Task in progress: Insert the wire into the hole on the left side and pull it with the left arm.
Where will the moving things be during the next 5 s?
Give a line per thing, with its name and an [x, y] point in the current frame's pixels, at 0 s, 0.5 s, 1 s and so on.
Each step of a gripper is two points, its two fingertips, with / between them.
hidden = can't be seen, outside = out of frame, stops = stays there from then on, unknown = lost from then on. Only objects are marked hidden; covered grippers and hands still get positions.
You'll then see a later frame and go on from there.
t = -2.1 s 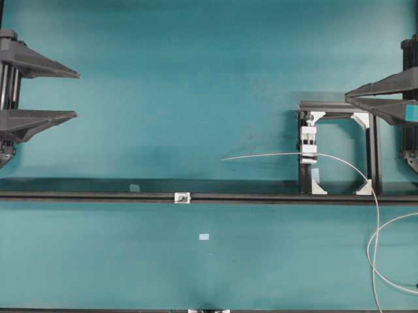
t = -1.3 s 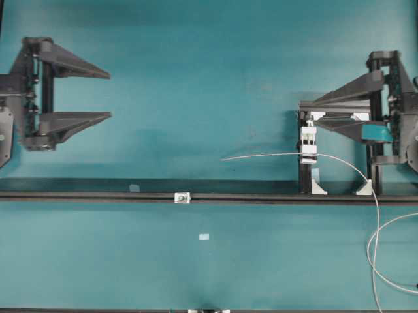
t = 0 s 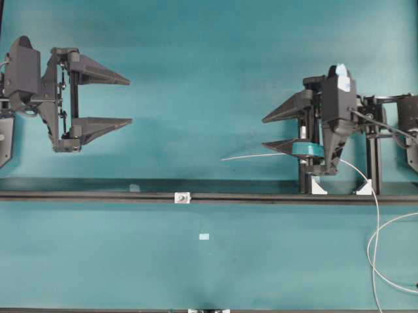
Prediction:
robot's right gripper: [269, 147]/[271, 119] [260, 153]/[263, 126] [255, 159]/[257, 132] [249, 163]/[252, 137] [253, 164]/[255, 138] [253, 163]/[255, 140] [252, 154]/[252, 151] [252, 151]/[252, 149] [260, 140]/[260, 138] [271, 136]/[272, 133] [277, 143]/[277, 140]

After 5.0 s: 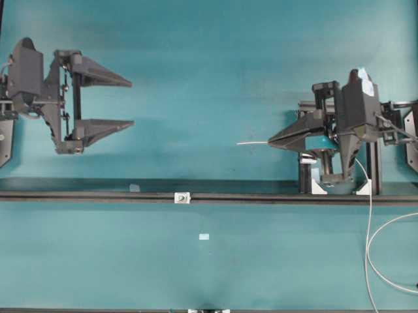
thin white wire: [371, 198] [372, 205] [373, 213] [375, 220] [375, 222] [376, 223] [375, 223] [373, 224] stops
robot's left gripper: [132, 85]/[134, 127] [143, 105]/[142, 146] [142, 126]/[138, 166] [142, 132]/[138, 171] [142, 133]/[138, 172] [145, 133]/[141, 172] [146, 134]/[142, 172] [147, 146]/[142, 183] [160, 168]/[153, 205] [160, 172]/[153, 209] [162, 172]/[154, 209]
robot's right gripper: [277, 144]/[277, 141] [273, 166]/[272, 164] [261, 186]/[261, 184] [245, 199]/[246, 196] [242, 203]/[242, 200] [241, 201]/[241, 199] [237, 202]/[237, 199] [234, 202]/[234, 200] [233, 202]/[233, 200] [230, 203]/[230, 201] [229, 203]/[230, 201]

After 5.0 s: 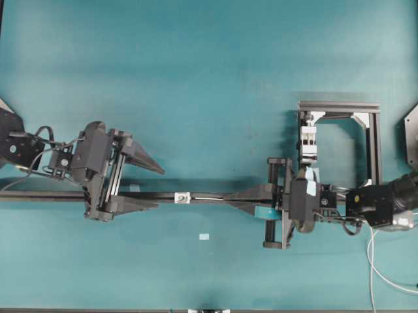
thin white wire: [370, 226] [370, 227] [368, 228] [367, 228] [365, 227] [359, 227] [354, 227] [348, 226] [342, 226] stops
robot's left gripper: [162, 172]/[154, 209] [163, 173]/[155, 210] [163, 173]/[155, 210] [162, 173]/[155, 210] [162, 173]/[155, 210] [164, 173]/[156, 210] [166, 174]/[158, 211] [168, 175]/[161, 212] [168, 178]/[161, 214] [168, 186]/[164, 210] [167, 198]/[167, 200]
robot's right gripper: [229, 203]/[230, 201] [227, 204]/[227, 202] [225, 203]/[225, 201] [222, 204]/[222, 201] [220, 204]/[220, 201] [214, 206]/[215, 204] [210, 207]/[210, 205] [202, 206]/[203, 204] [196, 203]/[196, 200] stops

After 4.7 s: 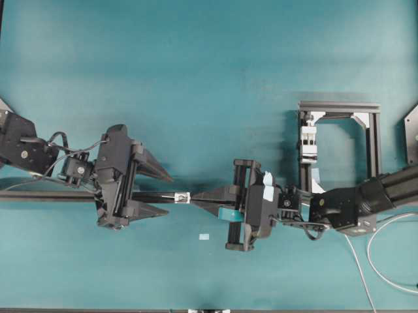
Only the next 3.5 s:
thin white wire: [340, 226] [339, 226] [339, 226] [323, 236] [300, 245] [279, 244] [277, 243] [274, 242]
robot's left gripper: [169, 189]/[166, 210] [167, 199]/[167, 199] [168, 200]/[168, 200] [159, 198]/[159, 198] [133, 195]/[133, 195] [110, 194]/[110, 194] [111, 192]/[110, 196] [115, 170]/[109, 207]
robot's right gripper: [195, 203]/[195, 201] [195, 203]/[195, 201] [195, 202]/[196, 200] [196, 213]/[201, 186] [200, 212]/[204, 184] stops

